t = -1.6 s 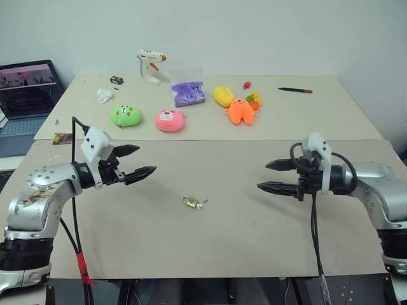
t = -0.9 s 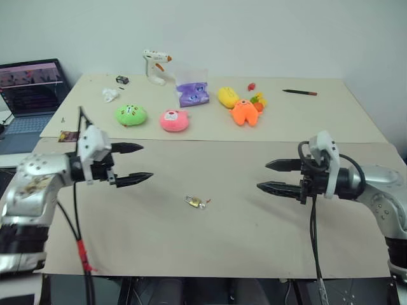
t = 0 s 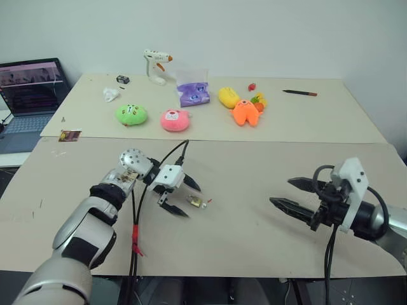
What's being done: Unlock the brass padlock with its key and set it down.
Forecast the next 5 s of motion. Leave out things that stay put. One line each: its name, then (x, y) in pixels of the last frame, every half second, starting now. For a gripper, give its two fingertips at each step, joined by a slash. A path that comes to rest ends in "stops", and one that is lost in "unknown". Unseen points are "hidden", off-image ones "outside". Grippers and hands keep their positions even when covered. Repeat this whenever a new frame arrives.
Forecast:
brass padlock: (195, 201) (199, 188) (204, 175) (207, 171) (209, 191) (213, 190) (215, 187) (215, 185) (215, 185) (217, 186) (218, 182)
small silver key: (203, 205) (208, 191) (214, 178) (218, 173) (219, 194) (223, 194) (226, 191) (226, 189) (226, 188) (228, 189) (229, 186)
left gripper: (201, 191)/(189, 217) (205, 180)/(197, 200) (209, 169)/(205, 183) (212, 166)/(211, 175) (212, 185)/(212, 193) (216, 185)/(215, 192) (219, 183)/(217, 189) (219, 180)/(218, 187) (220, 180)/(218, 187) (221, 180)/(219, 187) (222, 177)/(220, 184)
right gripper: (287, 180)/(269, 198) (279, 187)/(262, 203) (270, 193)/(256, 208) (257, 198)/(244, 212) (234, 200)/(221, 214) (230, 193)/(218, 208) (230, 185)/(221, 196) (228, 190)/(225, 192) (226, 188)/(225, 190) (227, 187)/(226, 190) (227, 185)/(226, 187)

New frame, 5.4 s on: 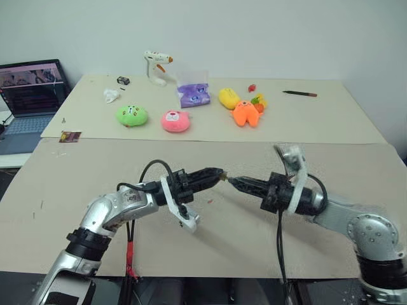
brass padlock: (219, 175) (211, 180) (213, 179) (215, 178) (215, 177) (214, 175) (216, 173) (229, 169) (228, 180) (228, 194) (225, 200)
small silver key: (230, 179) (221, 183) (223, 182) (226, 182) (226, 180) hidden hidden hidden hidden hidden hidden
left gripper: (224, 170)/(221, 177) (214, 175)/(213, 182) (217, 174)/(215, 182) (219, 174)/(217, 181) (219, 172)/(216, 180) (217, 167)/(215, 183) (206, 155)/(210, 185) (183, 163)/(194, 185) (202, 175)/(203, 177) (213, 191)/(213, 193) (215, 193)/(215, 196)
right gripper: (229, 178)/(228, 180) (244, 187)/(235, 197) (235, 183)/(225, 193) (225, 179)/(216, 189) (220, 176)/(211, 184) (217, 176)/(211, 180) (220, 174)/(214, 178) (232, 170)/(227, 175) (231, 181)/(226, 186) (231, 194)/(226, 200) (227, 200)/(223, 206)

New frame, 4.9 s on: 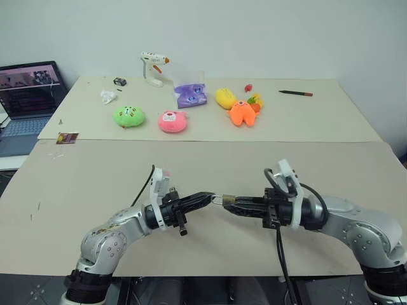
brass padlock: (225, 200) (225, 200) (225, 200) (225, 199) (226, 195) (225, 195) (224, 195) (230, 184) (231, 184) (230, 184) (233, 184)
left gripper: (215, 193)/(214, 196) (217, 193)/(217, 196) (219, 193)/(220, 196) (214, 176)/(215, 178) (216, 187)/(216, 192) (221, 192)/(218, 196) (221, 192)/(219, 195) (219, 196)/(218, 198) (218, 180)/(218, 182) (224, 185)/(224, 187) (216, 183)/(218, 188)
right gripper: (227, 200)/(223, 206) (227, 200)/(223, 206) (227, 200)/(223, 205) (228, 199)/(224, 204) (228, 195)/(225, 201) (227, 194)/(224, 200) (226, 194)/(222, 201) (232, 183)/(228, 189) (233, 182)/(229, 188) (231, 183)/(227, 189) (235, 182)/(231, 188)

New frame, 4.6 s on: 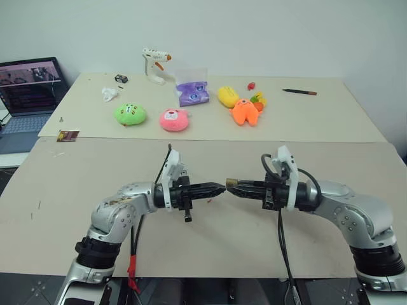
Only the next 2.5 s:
brass padlock: (230, 184) (234, 184) (239, 183) (237, 190) (233, 195) (229, 200)
left gripper: (226, 187)/(226, 189) (213, 182)/(215, 188) (201, 177)/(205, 186) (187, 167)/(196, 188) (189, 164)/(200, 189) (191, 160)/(205, 190)
right gripper: (231, 183)/(227, 189) (236, 182)/(232, 188) (241, 181)/(237, 187) (243, 186)/(239, 192) (257, 186)/(250, 194) (270, 186)/(261, 195)

